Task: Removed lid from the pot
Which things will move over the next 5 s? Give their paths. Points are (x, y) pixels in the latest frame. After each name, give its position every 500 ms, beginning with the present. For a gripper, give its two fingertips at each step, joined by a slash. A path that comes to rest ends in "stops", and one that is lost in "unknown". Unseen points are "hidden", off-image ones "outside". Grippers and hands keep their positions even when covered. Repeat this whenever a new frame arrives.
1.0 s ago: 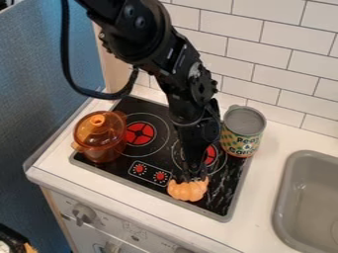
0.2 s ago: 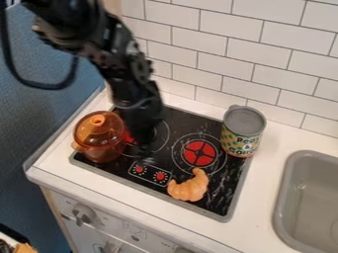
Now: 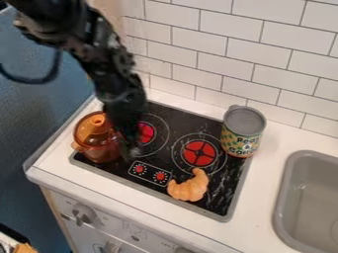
orange transparent lid: (99, 129) (99, 129) (100, 129) (101, 128) (104, 127) (128, 120) (164, 109) (186, 113) (197, 126) (199, 129) (199, 129)
black robot gripper: (127, 160)/(137, 156) (97, 128)/(108, 123) (92, 130)/(103, 125) (93, 131)/(105, 126) (97, 130)/(109, 126) (121, 123)/(132, 119) (157, 112)/(168, 108) (181, 116)/(193, 113) (192, 129)/(204, 127) (194, 133)/(206, 131) (195, 137)/(203, 134)

